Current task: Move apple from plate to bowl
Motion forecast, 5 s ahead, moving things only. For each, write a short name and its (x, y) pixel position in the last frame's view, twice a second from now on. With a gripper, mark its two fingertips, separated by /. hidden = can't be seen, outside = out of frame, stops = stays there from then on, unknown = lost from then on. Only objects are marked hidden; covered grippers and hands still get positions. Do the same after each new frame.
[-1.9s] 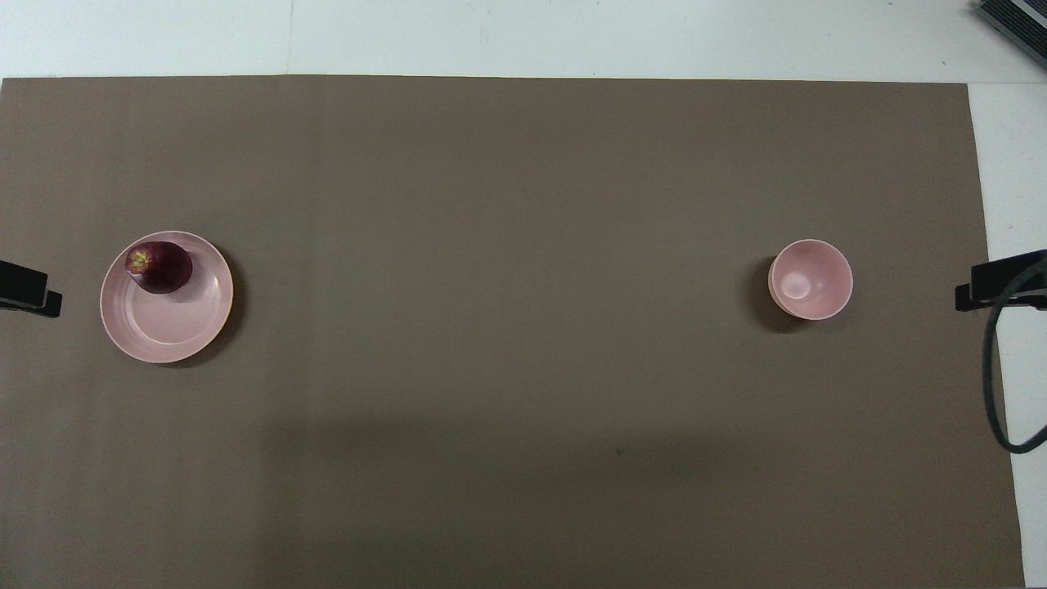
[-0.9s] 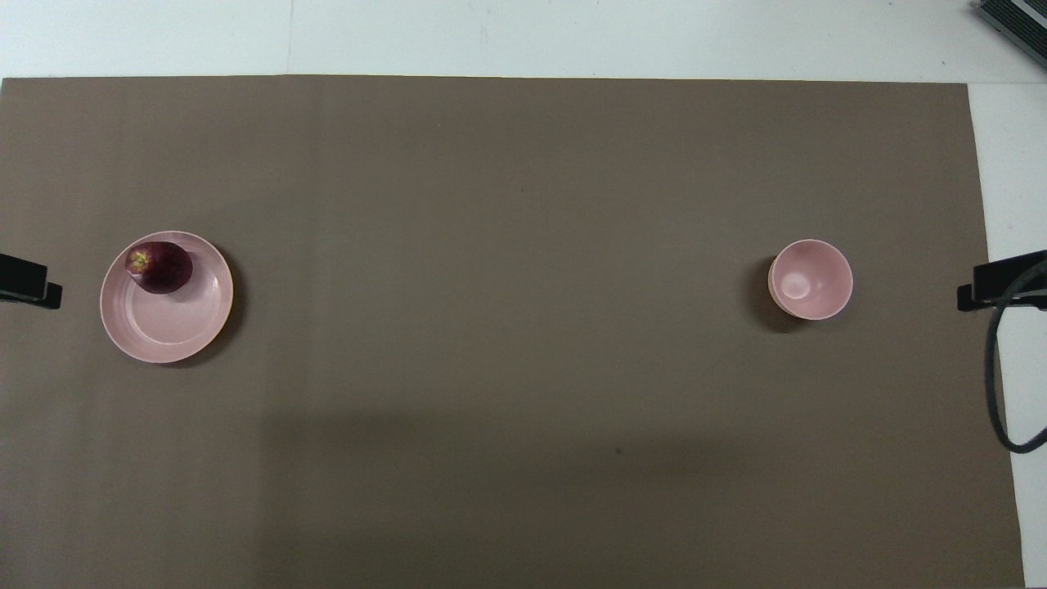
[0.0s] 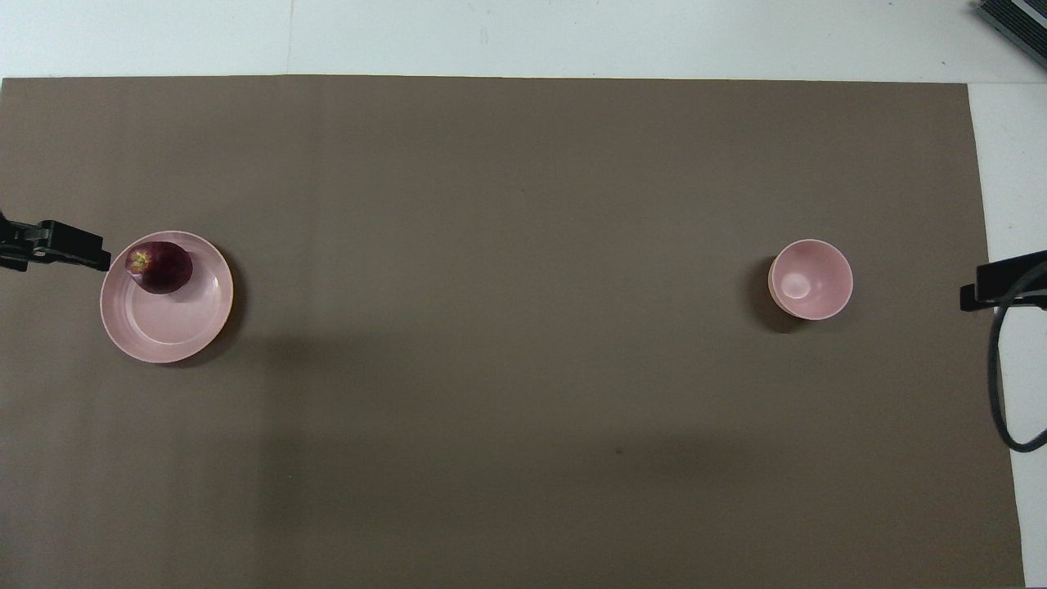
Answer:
dark red apple: (159, 267) (159, 267) (159, 267) (160, 265) (150, 273) (132, 290) (128, 307) (200, 313) (321, 313) (465, 313) (608, 311)
robot's left gripper: (101, 260)/(22, 261) (137, 250)/(69, 250) (177, 257)/(118, 258) (188, 259)/(137, 261) (195, 273)/(148, 273) (175, 289)/(124, 289) (153, 301)/(98, 304) (227, 306)/(176, 330) (355, 285)/(314, 334) (498, 290)/(457, 354) (661, 270)/(631, 348)
robot's right gripper: outside/(968, 300) outside/(969, 300) outside/(969, 300) outside/(970, 300) outside/(970, 300) outside/(967, 300) (1017, 319)/(929, 305) (890, 299)/(829, 279) (761, 251)/(724, 216) (696, 245)/(676, 197) (685, 299)/(675, 254)

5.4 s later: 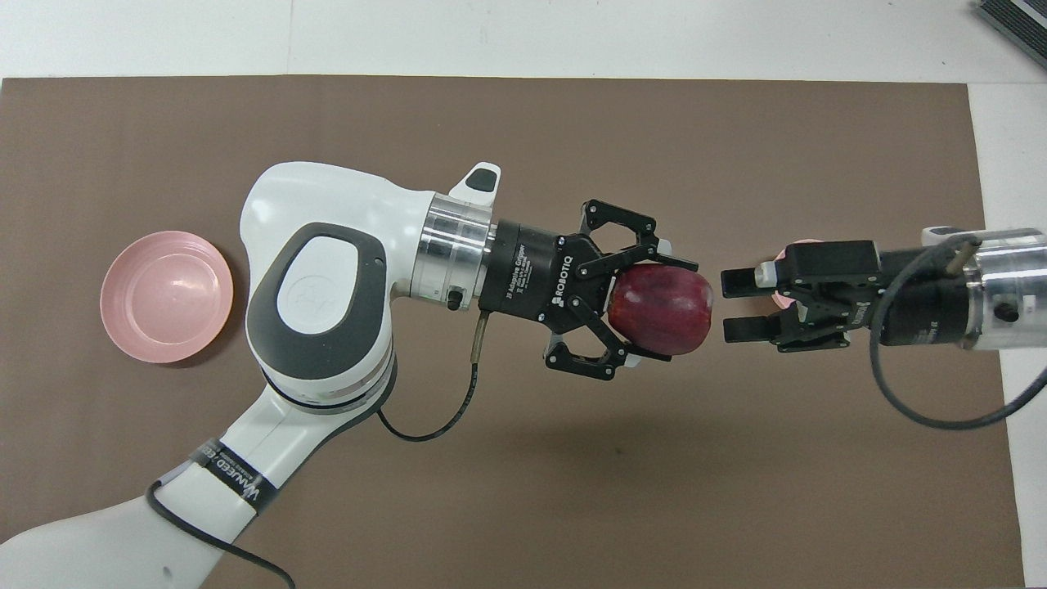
dark red apple: (661, 308) (699, 322) (718, 330) (716, 330) (713, 331) (716, 337) (729, 342) (757, 329) hidden hidden hidden
robot's left gripper: (693, 269)/(670, 350) (733, 281)/(713, 364) (750, 290)/(730, 373) (750, 288)/(730, 372) (741, 274)/(717, 375) (663, 264)/(630, 351) (578, 271)/(533, 336) (474, 231)/(437, 296) (435, 245)/(391, 302) (330, 257)/(266, 289) (244, 256)/(173, 266)
robot's right gripper: (722, 329)/(721, 285) (719, 333)/(724, 293) (712, 337)/(716, 298) (706, 335)/(708, 304) (701, 337)/(702, 307) (700, 338)/(701, 308) (728, 350)/(713, 326) (776, 327)/(739, 315) (822, 303)/(769, 313) (856, 248)/(805, 274) (839, 232)/(793, 261)

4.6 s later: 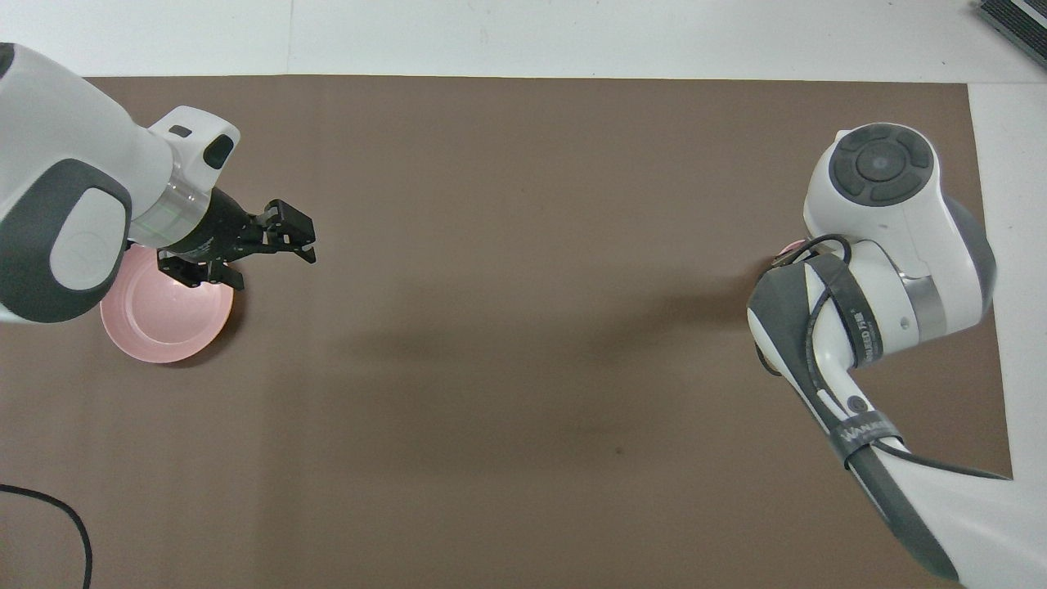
robot's left gripper: (310, 255)/(244, 281) (224, 263)/(151, 267) (148, 265)/(64, 262) (121, 293)/(28, 289) (114, 289)/(20, 284) (96, 268)/(1, 265) (106, 265)/(13, 263) (69, 266)/outside (68, 268)/outside (70, 274)/outside (70, 278)/outside
robot's right gripper: (853, 240)/(803, 267) (837, 233)/(792, 261) (839, 235)/(794, 262) (829, 243)/(785, 269) (832, 251)/(789, 277) (835, 261)/(793, 285) (843, 256)/(788, 286) (862, 245)/(798, 271) (945, 257)/(863, 276) (1032, 325)/(941, 322) outside/(1025, 340)

